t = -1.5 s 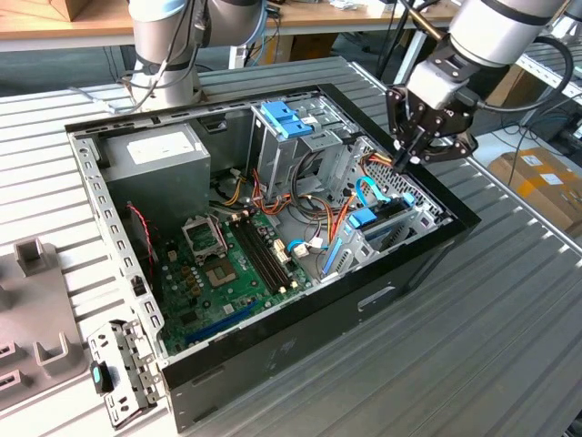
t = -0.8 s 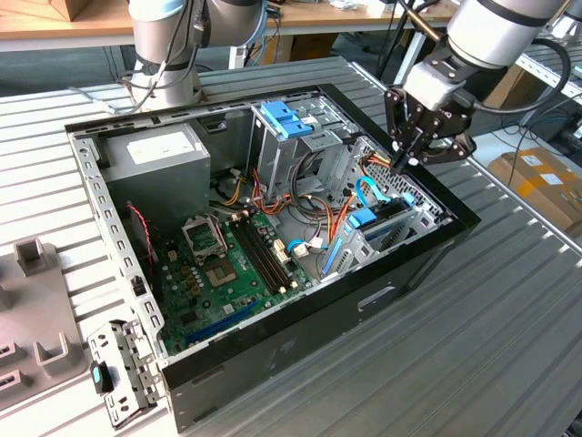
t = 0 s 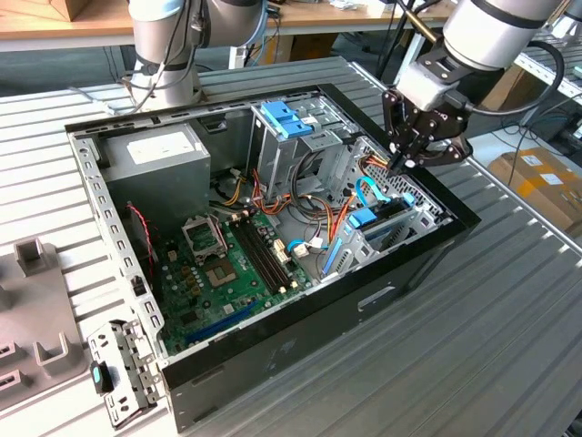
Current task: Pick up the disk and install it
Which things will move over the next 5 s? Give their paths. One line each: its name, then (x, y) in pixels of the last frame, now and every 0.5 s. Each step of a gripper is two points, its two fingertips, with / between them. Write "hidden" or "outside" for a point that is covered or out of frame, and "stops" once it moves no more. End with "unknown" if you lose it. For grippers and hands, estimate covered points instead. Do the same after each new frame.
black SATA power connector with coloured wires: (391, 173) (393, 177) (397, 182) (397, 184) (397, 186) (397, 188) (397, 188) (395, 190) stops
gripper: (394, 167)/(397, 170) (396, 170)/(399, 173) (399, 175)/(402, 179) (398, 178)/(402, 182) (399, 181)/(402, 184) (398, 181)/(402, 185) (398, 181)/(401, 185) (399, 184)/(402, 187) stops

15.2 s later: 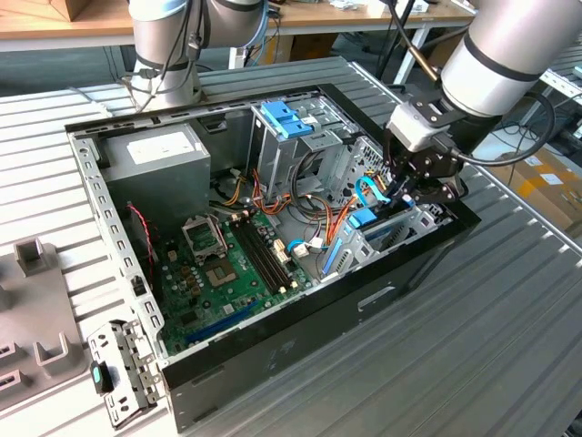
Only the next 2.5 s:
gripper: (390, 195)/(396, 203) (390, 194)/(397, 201) (394, 187)/(401, 195) (395, 187)/(401, 194) (392, 188)/(398, 196) (394, 184)/(401, 192)

